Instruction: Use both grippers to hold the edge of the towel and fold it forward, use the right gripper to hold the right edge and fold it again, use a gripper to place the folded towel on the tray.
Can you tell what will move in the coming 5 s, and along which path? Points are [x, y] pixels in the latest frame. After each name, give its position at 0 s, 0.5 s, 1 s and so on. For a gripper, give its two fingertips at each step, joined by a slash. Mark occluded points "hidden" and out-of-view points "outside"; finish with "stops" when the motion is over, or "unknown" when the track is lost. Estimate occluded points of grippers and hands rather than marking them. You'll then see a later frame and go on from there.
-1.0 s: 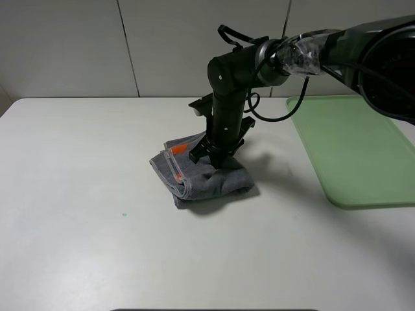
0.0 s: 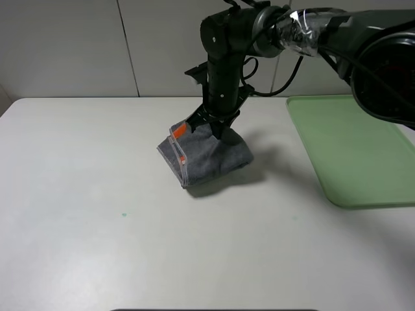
folded grey towel with orange patches: [205, 153] [238, 144] [271, 134] [304, 126] [337, 123] [351, 124] [352, 128] stops
black robot gripper: [217, 139]/[221, 136] [251, 131]/[255, 129] [285, 124]/[289, 122] [319, 118]/[323, 116] [353, 117]/[357, 115] [365, 118]/[373, 115] [348, 121]/[391, 111] [346, 117]/[391, 109] [342, 95]/[389, 91] [345, 73]/[397, 69] [367, 94]/[414, 91]

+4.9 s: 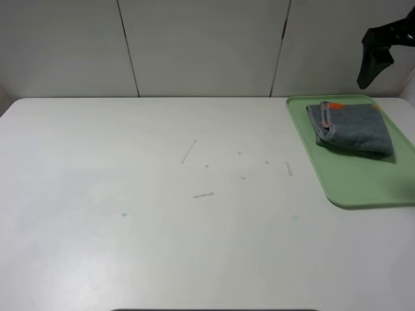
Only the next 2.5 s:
black robot gripper: [362, 89]/[414, 86] [395, 119]/[414, 117] outside outside outside outside

